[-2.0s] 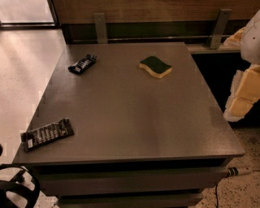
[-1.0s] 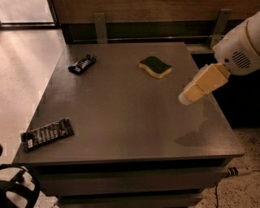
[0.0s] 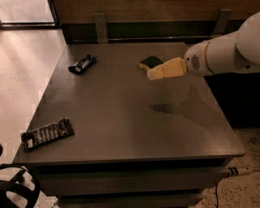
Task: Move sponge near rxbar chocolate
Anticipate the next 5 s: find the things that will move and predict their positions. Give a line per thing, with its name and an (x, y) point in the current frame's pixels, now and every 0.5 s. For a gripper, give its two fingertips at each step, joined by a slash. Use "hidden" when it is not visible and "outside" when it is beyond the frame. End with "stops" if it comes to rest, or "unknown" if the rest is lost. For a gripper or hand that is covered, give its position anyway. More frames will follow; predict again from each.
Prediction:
green and yellow sponge: (156, 67) (156, 67) (156, 67) (156, 67) (156, 67) (156, 67) (156, 67) (156, 67) (156, 67) (153, 67) (150, 66)
robot gripper with yellow fingers: (150, 76)/(188, 52) (143, 66)/(181, 47) (140, 62)/(178, 45) (135, 63)/(173, 46) (128, 66)/(165, 50) (126, 70)/(164, 53) (127, 74)/(164, 57) (130, 75)/(167, 59) (133, 76)/(169, 60) (139, 74)/(164, 62) (145, 73)/(158, 65)

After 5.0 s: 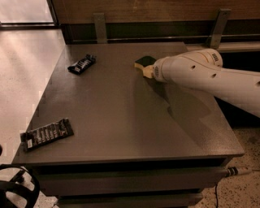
green and yellow sponge: (150, 66) (150, 66) (149, 65) (156, 64) (162, 63) (164, 59) (166, 57) (166, 59) (160, 68) (150, 78) (145, 82)
robot gripper with yellow fingers: (145, 73)/(158, 65) (145, 72)/(158, 64) (145, 71)/(159, 63) (153, 70)/(166, 62) (160, 69)/(173, 61) (164, 66)/(177, 57) (167, 65)/(180, 55) (167, 68)/(181, 55) (162, 77)/(176, 62) (154, 88)/(166, 69) (149, 92)/(160, 72)

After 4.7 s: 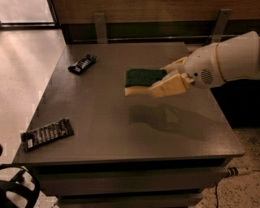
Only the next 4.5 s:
green and yellow sponge: (145, 82) (142, 84) (134, 89) (124, 96) (113, 103) (105, 111) (101, 115) (100, 117) (102, 123) (104, 128)
robot gripper with yellow fingers: (150, 92)/(161, 72) (147, 94)/(158, 74) (139, 99)/(149, 79) (129, 106)/(139, 85) (117, 113)/(127, 91) (110, 121)/(119, 98) (107, 124)/(115, 101) (105, 127)/(116, 98) (105, 134)/(121, 89) (104, 139)/(125, 83)

